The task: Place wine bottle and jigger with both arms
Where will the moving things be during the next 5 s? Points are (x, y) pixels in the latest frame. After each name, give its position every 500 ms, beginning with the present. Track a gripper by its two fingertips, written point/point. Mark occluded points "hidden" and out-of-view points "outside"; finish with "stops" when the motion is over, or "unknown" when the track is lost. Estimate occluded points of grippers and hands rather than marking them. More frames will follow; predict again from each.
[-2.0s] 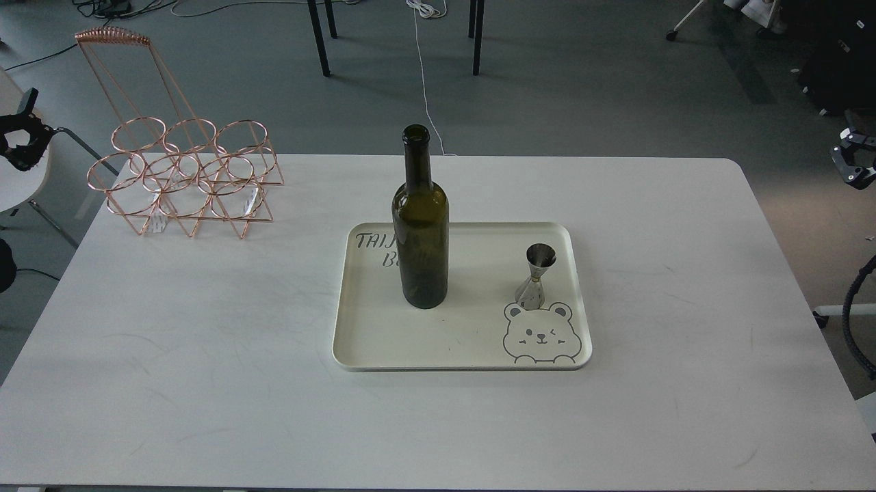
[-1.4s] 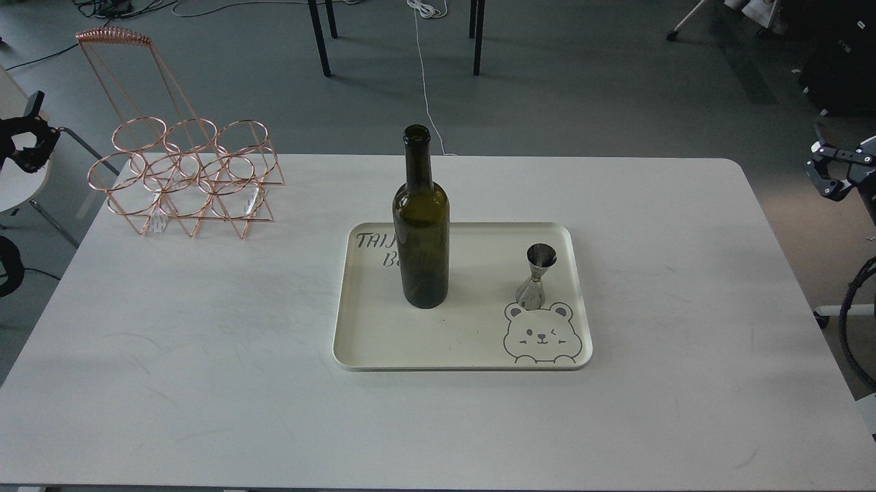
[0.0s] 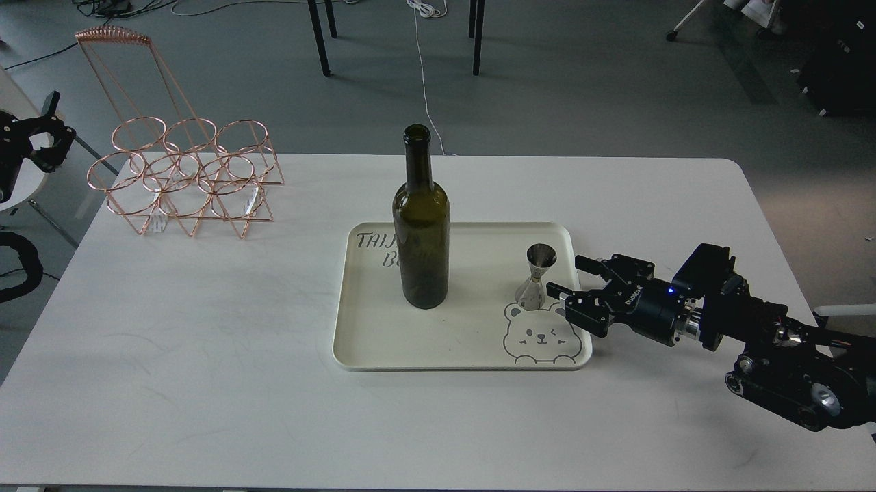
steel jigger: (535, 276) (535, 276) (533, 271) (660, 212) (733, 265) (707, 273) stops
robot's left gripper: outside/(51, 93) outside/(42, 94) outside/(36, 94) outside/(22, 86) outside/(30, 85) outside/(33, 84) outside/(27, 80) outside/(16, 38) outside/(124, 59) (347, 187)/(310, 156) (419, 187)/(383, 148)
robot's right gripper: (556, 285)/(581, 263) (506, 273)/(519, 260) (510, 267)/(512, 264) (630, 194)/(633, 192) (717, 246)/(721, 245) (687, 252)/(703, 252) (688, 273)/(719, 272) (766, 237)/(803, 245) (845, 76)/(855, 115) outside/(849, 92) outside/(862, 85)

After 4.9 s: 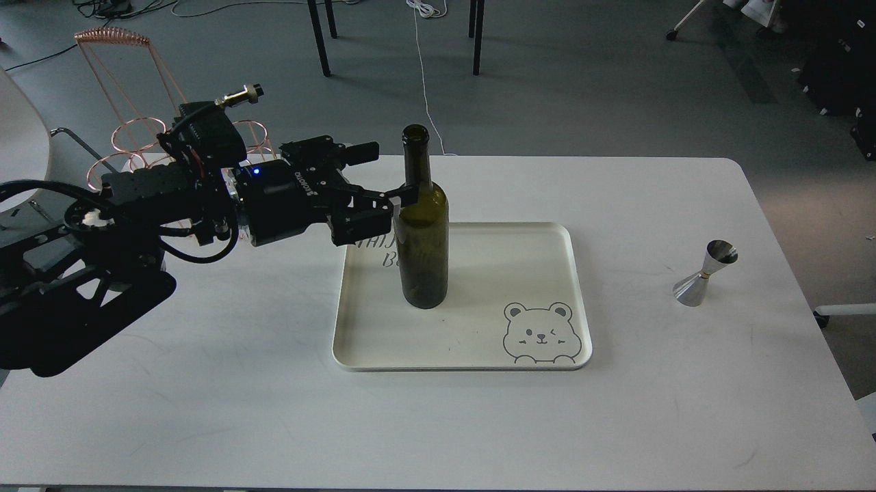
dark green wine bottle: (422, 230) (422, 230) (427, 236) (292, 134) (214, 97) (204, 111) (215, 136) (216, 139) (216, 144) (219, 155) (213, 156)
robot's left gripper: (411, 189)/(375, 150) (441, 169)/(412, 143) (441, 147)/(432, 140) (303, 21)/(295, 17) outside (183, 3)/outside (223, 54)/(194, 42) (224, 62)/(180, 45) (207, 54)/(199, 52) (222, 60)/(180, 50) (179, 2)/(133, 10)

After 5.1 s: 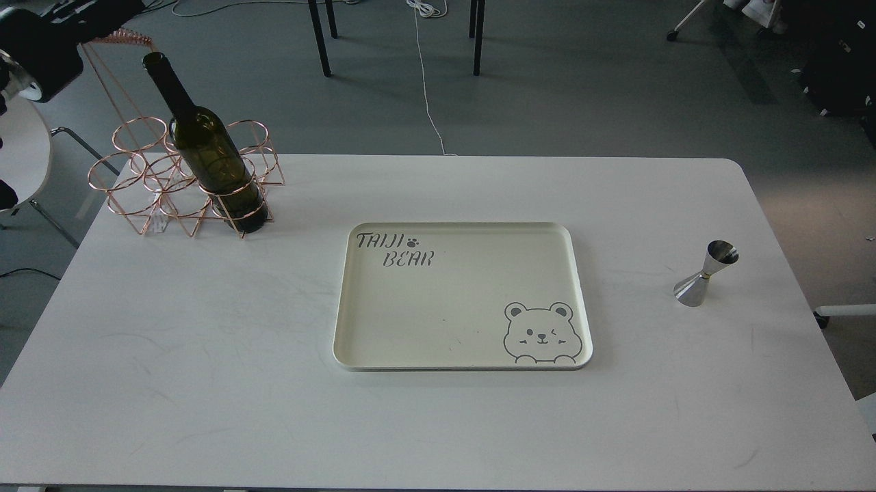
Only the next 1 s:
robot's right gripper: outside/(872, 73) outside outside

